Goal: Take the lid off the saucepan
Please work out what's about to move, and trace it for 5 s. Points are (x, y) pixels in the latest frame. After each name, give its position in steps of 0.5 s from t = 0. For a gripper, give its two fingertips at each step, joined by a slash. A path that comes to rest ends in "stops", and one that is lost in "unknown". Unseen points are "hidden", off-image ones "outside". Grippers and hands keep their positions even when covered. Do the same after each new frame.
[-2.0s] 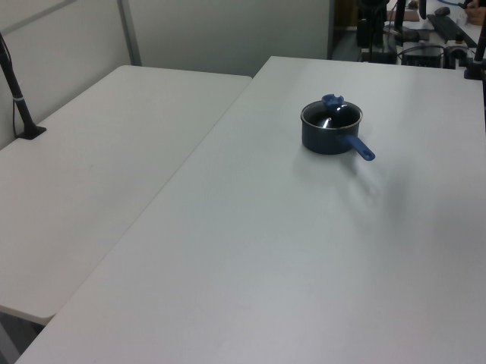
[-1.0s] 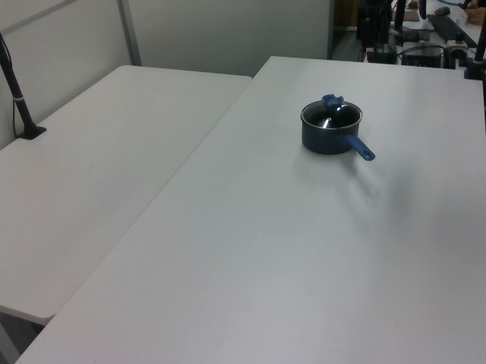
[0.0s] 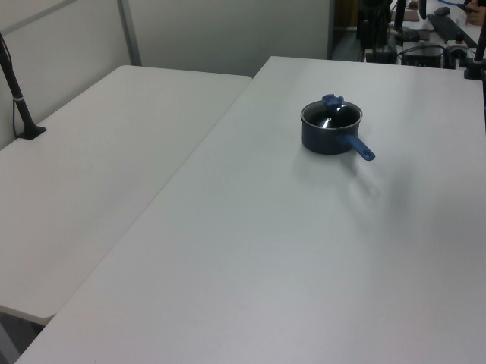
glass lid with blue knob: (331, 114) (331, 114) (331, 114) (331, 114) (331, 114) (331, 114) (331, 114) (332, 114) (332, 114) (332, 113) (336, 105)
gripper: (383, 46)/(372, 62) (371, 50)/(360, 67) (351, 62)/(339, 77) (341, 76)/(331, 92) (335, 84)/(326, 101) (335, 91)/(326, 108) (335, 93)/(328, 109) (334, 96)/(328, 109) (333, 98)/(327, 109) (333, 98)/(327, 109) (337, 89)/(331, 99)

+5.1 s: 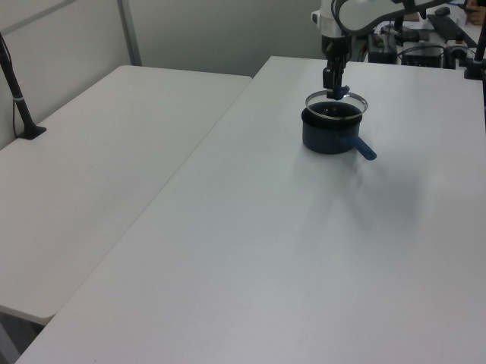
glass lid with blue knob: (336, 104) (334, 108) (327, 119) (319, 146) (319, 171) (322, 190) (325, 206) (326, 212) (330, 212) (340, 208) (348, 206)
gripper: (337, 88)/(331, 98) (337, 89)/(331, 100) (327, 102)/(321, 113) (317, 128)/(312, 141) (316, 153)/(312, 167) (319, 174)/(315, 190) (322, 189)/(318, 205) (324, 195)/(320, 211) (326, 194)/(322, 211) (340, 190)/(337, 207) (346, 188)/(345, 205)

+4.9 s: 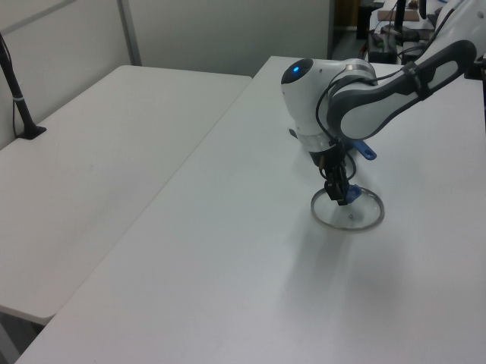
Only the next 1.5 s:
gripper: (345, 189)/(344, 206) (351, 177)/(348, 202) (340, 137)/(333, 158) (367, 78)/(360, 94)

